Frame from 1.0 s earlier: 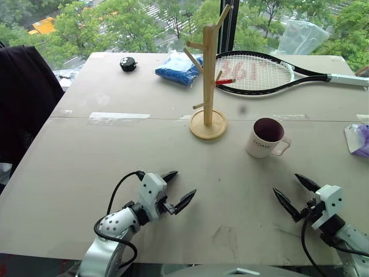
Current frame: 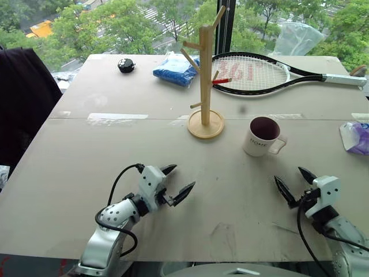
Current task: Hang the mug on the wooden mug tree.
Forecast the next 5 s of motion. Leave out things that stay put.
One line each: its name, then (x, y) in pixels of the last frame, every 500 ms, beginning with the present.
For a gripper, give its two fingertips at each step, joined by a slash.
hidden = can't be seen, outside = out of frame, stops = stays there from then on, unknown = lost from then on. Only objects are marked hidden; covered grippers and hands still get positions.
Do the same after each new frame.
pale pink mug: (264, 137) (264, 137) (264, 137) (268, 141) (264, 140) (258, 140) (262, 140) (253, 128) (239, 110) (230, 98) (221, 100)
left gripper: (177, 165)/(195, 182) (200, 147)/(214, 173) (200, 147)/(214, 174) (205, 151)/(217, 181) (206, 149)/(218, 180) (219, 152)/(229, 186) (221, 154)/(232, 187) (206, 137)/(225, 161) (194, 127)/(217, 146) (190, 123)/(214, 141) (185, 120)/(210, 137)
right gripper: (274, 175)/(298, 167) (273, 152)/(299, 149) (273, 147)/(293, 143) (281, 147)/(285, 144) (272, 148)/(283, 144) (268, 146)/(287, 139) (273, 146)/(277, 143) (267, 119)/(270, 116) (248, 91)/(250, 86) (234, 77)/(236, 70) (227, 83)/(229, 63)

